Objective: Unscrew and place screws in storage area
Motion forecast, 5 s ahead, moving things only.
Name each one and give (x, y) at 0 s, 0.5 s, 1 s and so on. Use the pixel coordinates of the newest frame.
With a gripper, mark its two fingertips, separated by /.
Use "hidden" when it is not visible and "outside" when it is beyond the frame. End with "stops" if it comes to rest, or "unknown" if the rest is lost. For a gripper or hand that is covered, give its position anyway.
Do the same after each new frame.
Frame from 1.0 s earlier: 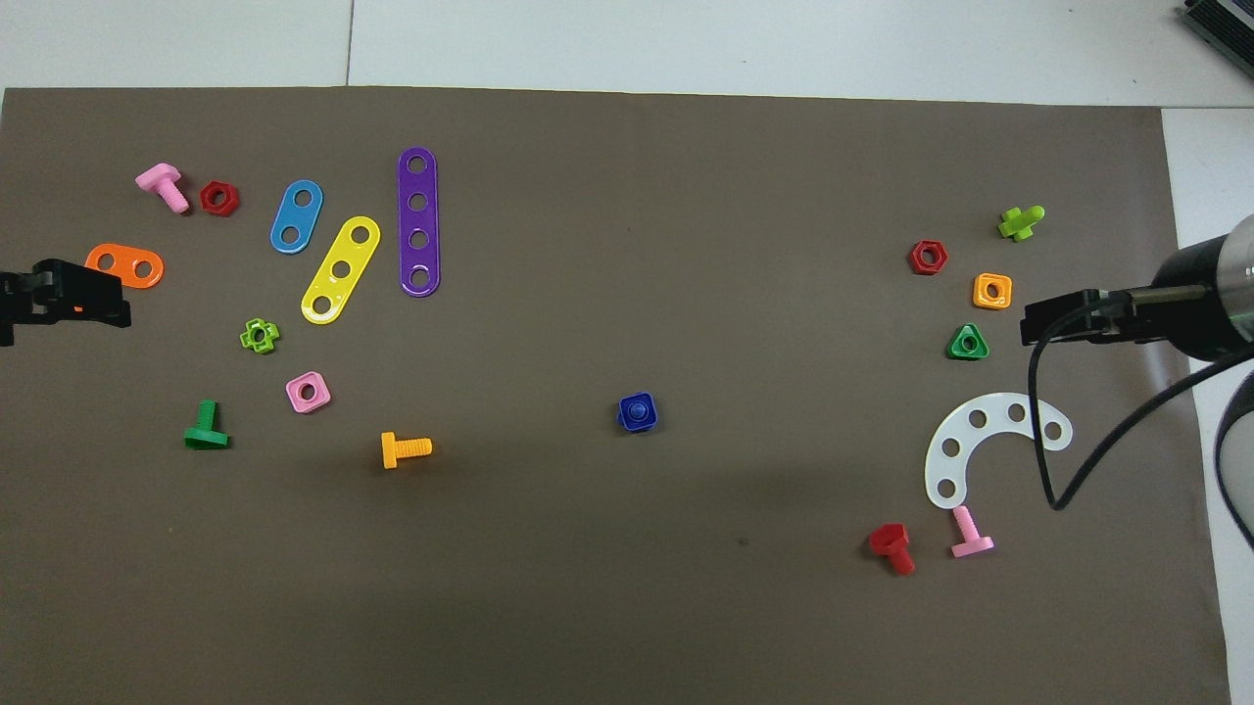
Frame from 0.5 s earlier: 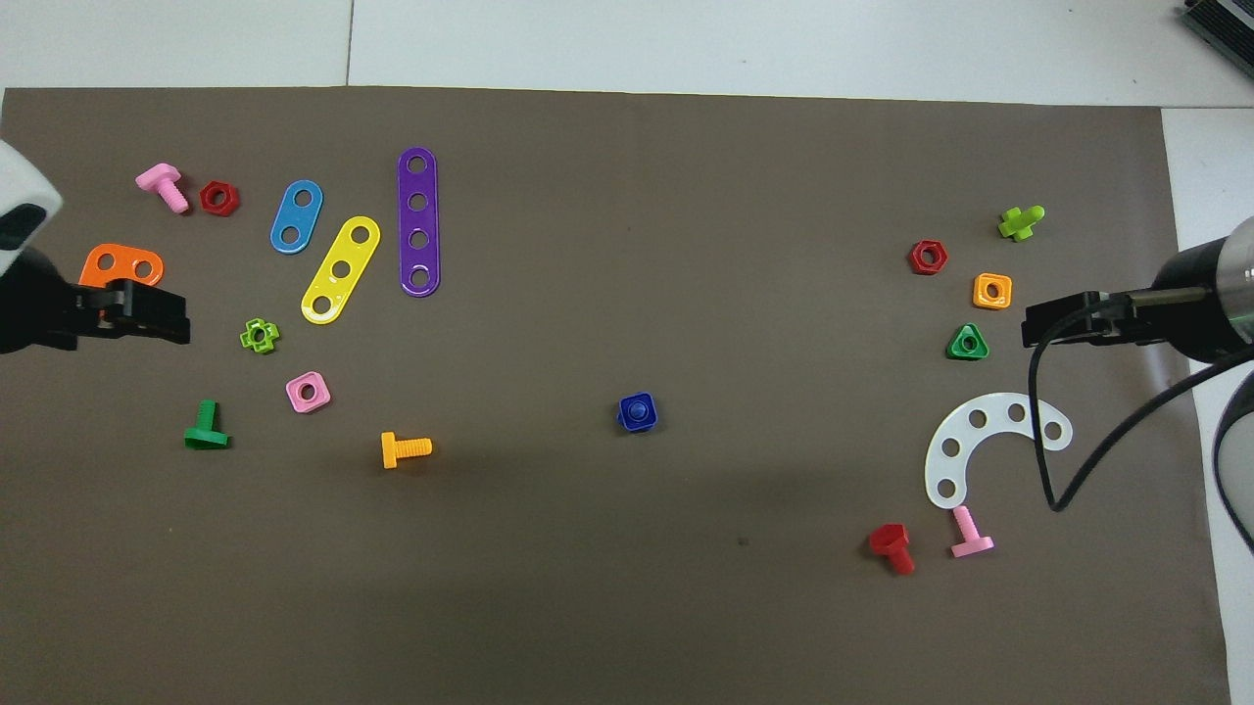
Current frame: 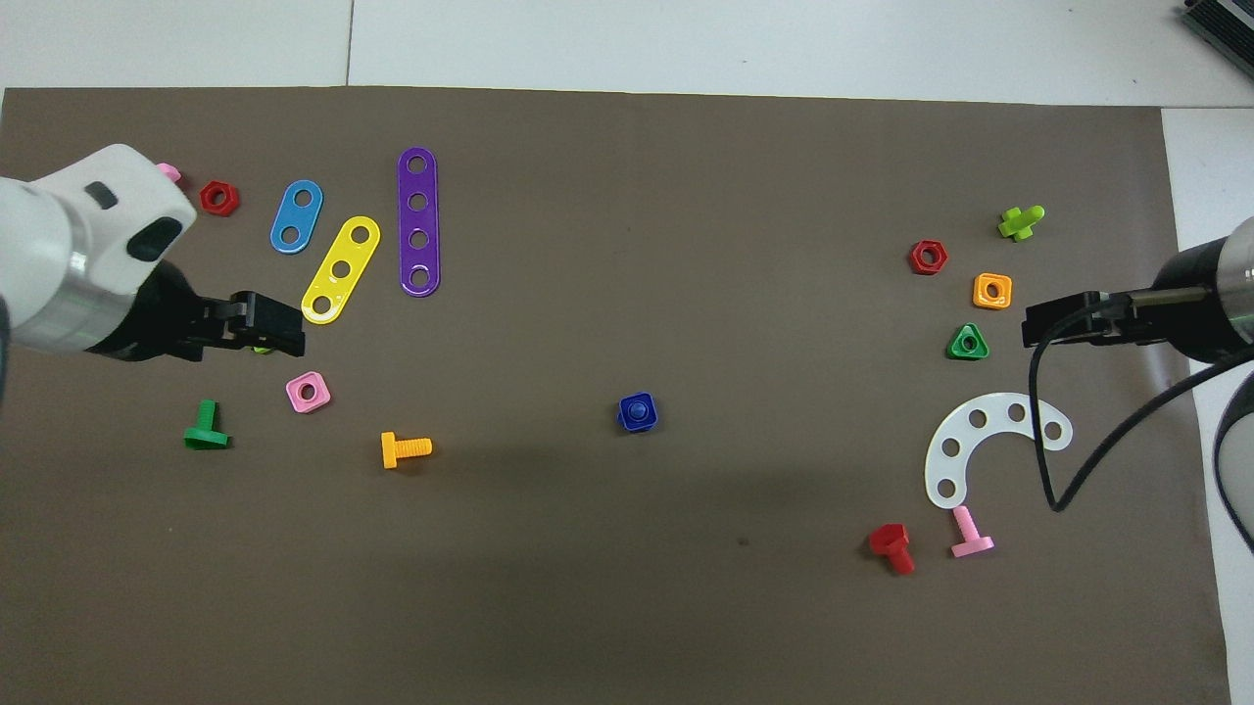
blue square nut: (637, 413) (637, 413) hidden hidden hidden hidden hidden (364, 323) (375, 341) stops
robot's left gripper: (454, 314)/(367, 329) (648, 353)/(578, 362) (671, 403)/(612, 405) (678, 420)/(626, 419) (663, 417)/(628, 416) (661, 406)/(625, 407) (600, 335)/(563, 342) (401, 315)/(365, 321) (399, 348)/(350, 354) (289, 295)/(215, 310) (113, 292)/(24, 302)
robot's right gripper: (1140, 331)/(1034, 334) (1133, 331)/(1027, 335) (1136, 332)/(1030, 336) (1136, 333)/(1029, 336) (1135, 333)/(1028, 336) (1119, 334)/(1013, 339) (1036, 329)/(938, 332) (895, 335)/(808, 337) (744, 347)/(673, 346) (685, 369)/(630, 369) (656, 385)/(618, 386)

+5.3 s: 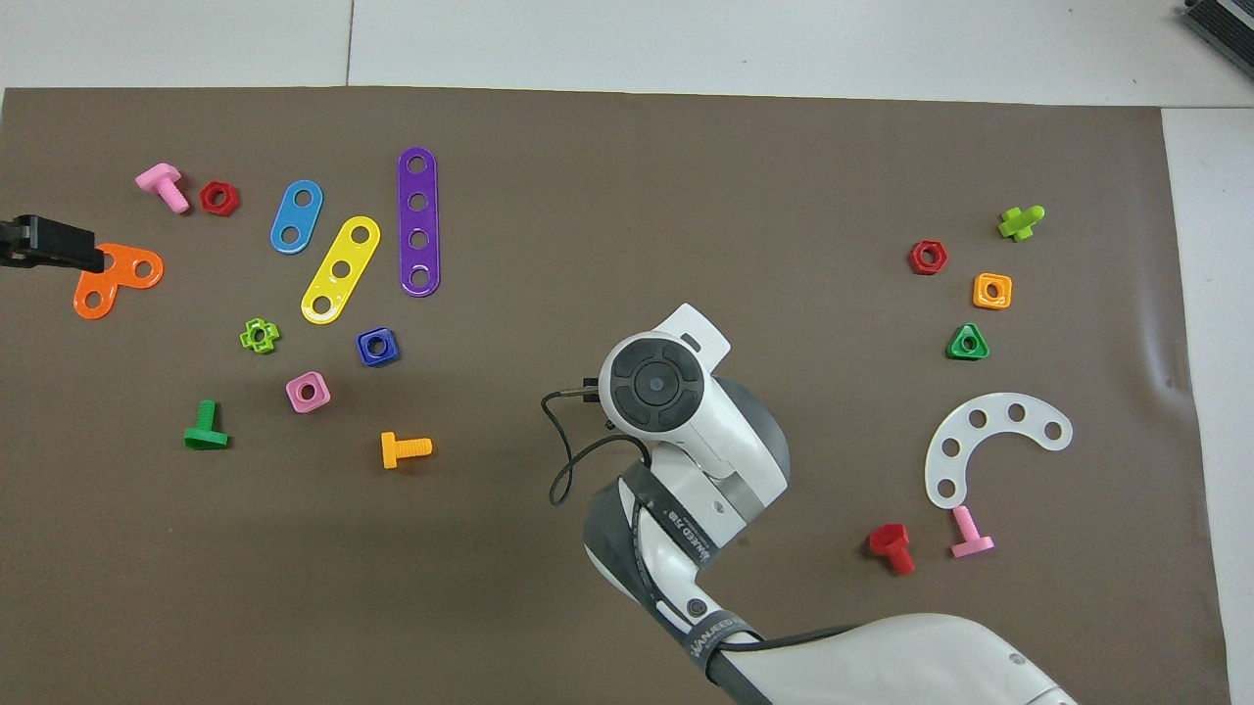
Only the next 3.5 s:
blue triangular-head screw: hidden hidden (755, 355) (846, 336) (884, 330) stops
robot's left gripper: (87, 258)/outside (117, 263)/(10, 260) (173, 282)/(69, 281) (165, 286)/(61, 285) (158, 278)/(52, 278) (120, 264)/(5, 263) (120, 295)/(7, 296) (120, 298)/(6, 298)
robot's right gripper: (650, 388)/(632, 388) (667, 380)/(653, 379) (787, 332)/(772, 332) (880, 319)/(865, 318) (904, 324)/(880, 322) (975, 292)/(896, 286) (1040, 273)/(947, 273) (1072, 310)/(969, 310)

